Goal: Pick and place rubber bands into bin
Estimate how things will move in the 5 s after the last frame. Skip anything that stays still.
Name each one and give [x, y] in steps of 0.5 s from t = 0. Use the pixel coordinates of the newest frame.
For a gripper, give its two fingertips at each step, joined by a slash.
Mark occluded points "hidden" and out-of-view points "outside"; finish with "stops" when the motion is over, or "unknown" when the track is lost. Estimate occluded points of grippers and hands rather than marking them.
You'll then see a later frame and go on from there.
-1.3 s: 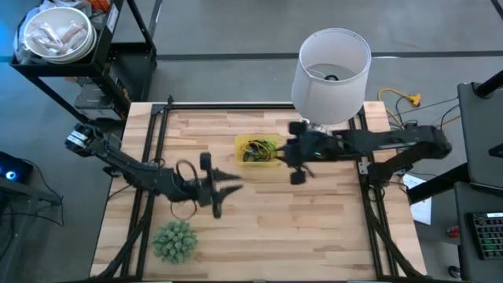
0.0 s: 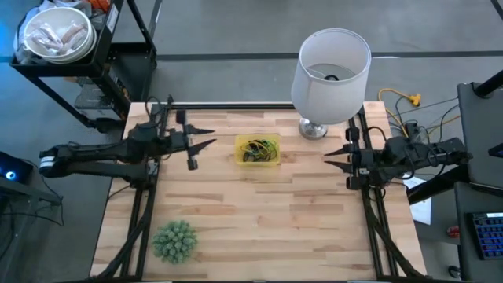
robot's left gripper: [215, 130]/[216, 136] [198, 135]/[200, 141] [192, 139]/[194, 145] [195, 146]/[197, 151] [197, 152]/[198, 157] stops
robot's right gripper: [323, 161]/[323, 156] [333, 162]/[333, 158] [334, 176]/[333, 171] [333, 179]/[332, 175] [331, 180]/[330, 176] [330, 181]/[328, 177] [319, 172]/[319, 169] stops

